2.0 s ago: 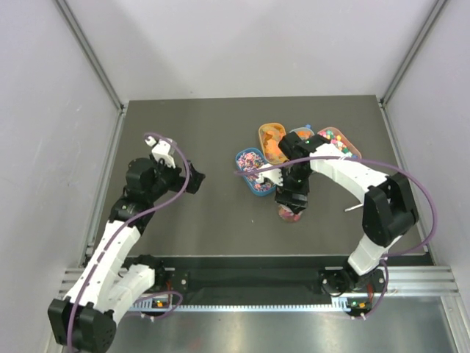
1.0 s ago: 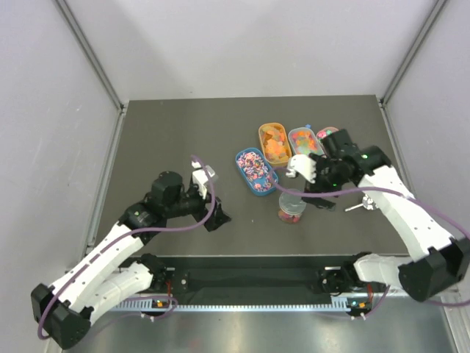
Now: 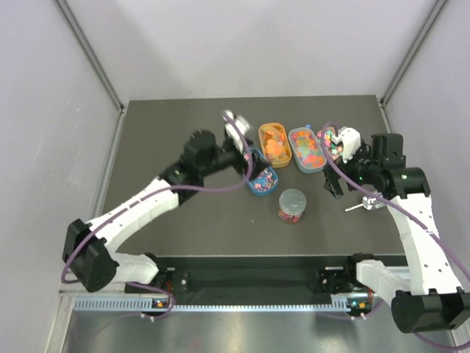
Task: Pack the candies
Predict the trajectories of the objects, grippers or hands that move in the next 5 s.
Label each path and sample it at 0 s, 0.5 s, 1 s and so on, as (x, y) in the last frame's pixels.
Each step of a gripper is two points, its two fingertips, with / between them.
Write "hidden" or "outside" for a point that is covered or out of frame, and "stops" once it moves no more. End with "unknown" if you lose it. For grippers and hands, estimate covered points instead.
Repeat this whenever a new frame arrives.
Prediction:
clear candy jar: (291, 208) (291, 208) (291, 208) (294, 207) (310, 204) (314, 204) stops
round silver jar lid: (292, 201) (292, 201) (292, 201) (296, 200) (312, 197) (317, 197) stops
robot's left gripper: (255, 144)/(272, 163) (252, 189)/(270, 205) (257, 212)/(273, 226) (272, 219)/(288, 234) (293, 216)/(313, 230) (298, 216)/(319, 229) (297, 215)/(318, 228) (296, 213)/(318, 223) stops
robot's right gripper: (325, 185)/(347, 168) (325, 191)/(347, 176) (319, 202)/(336, 186) (317, 209)/(331, 191) (319, 213)/(330, 194) (322, 210)/(327, 194) (322, 208)/(322, 195) (321, 210)/(321, 195) (322, 216)/(321, 199) (328, 220)/(326, 203) (345, 192)/(342, 167)

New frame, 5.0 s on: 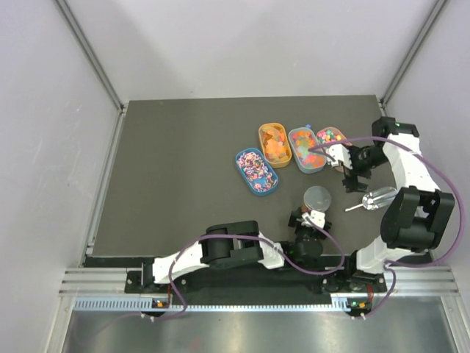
round silver jar lid: (317, 198) (317, 199) (317, 199) (317, 199) (317, 199) (319, 202) (322, 204) stops
robot's left gripper: (296, 216)/(317, 222) (297, 217)/(317, 224) (297, 217)/(317, 224) (297, 217)/(317, 224) (297, 217)/(317, 224) (297, 217)/(317, 224) (297, 217)/(317, 225) (301, 221)/(321, 230) stops
robot's right gripper: (346, 192)/(341, 167) (328, 196)/(313, 173) (331, 207)/(313, 185) (329, 210)/(311, 189) (328, 208)/(312, 190) (327, 213)/(316, 192) (320, 216)/(319, 196) (326, 224)/(323, 201) (338, 216)/(326, 193) (344, 212)/(327, 190) (339, 212)/(321, 191)

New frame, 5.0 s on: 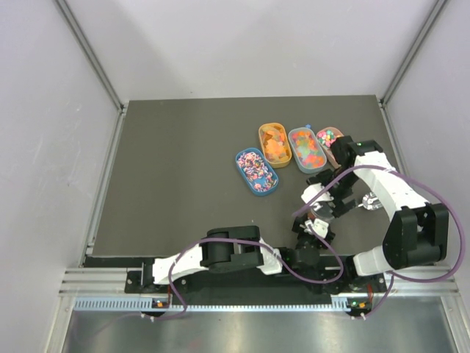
robot's right gripper: (339, 212)/(321, 191) (337, 213)/(319, 193) (336, 212)/(321, 196) (332, 217)/(327, 197) (325, 222)/(331, 204) (325, 211)/(323, 188) (341, 211)/(326, 188) (338, 210)/(321, 188) (339, 215)/(320, 194) (336, 215)/(320, 197) (335, 216)/(322, 197)

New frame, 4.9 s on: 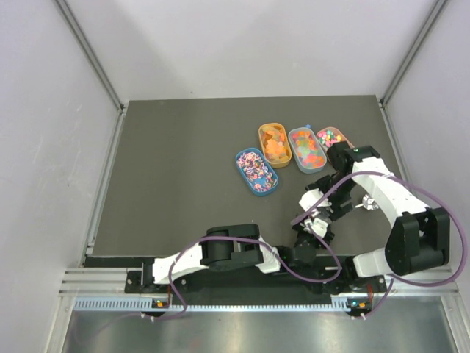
robot's right gripper: (336, 215)/(321, 197) (330, 215)/(325, 196) (328, 222)/(332, 204) (323, 225)/(331, 205) (330, 218)/(328, 195) (348, 217)/(333, 193) (344, 209)/(327, 188) (340, 210)/(323, 189) (339, 209)/(325, 193) stops

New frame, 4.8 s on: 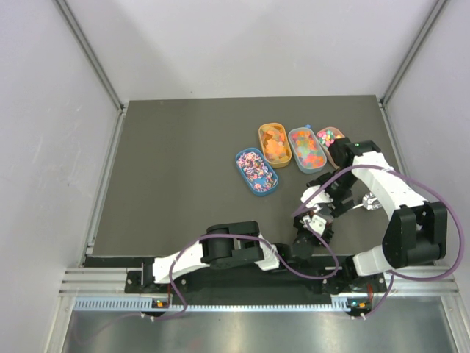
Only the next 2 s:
robot's right gripper: (337, 212)/(321, 195) (337, 214)/(325, 195) (335, 218)/(331, 199) (334, 220)/(333, 201) (344, 223)/(338, 199)

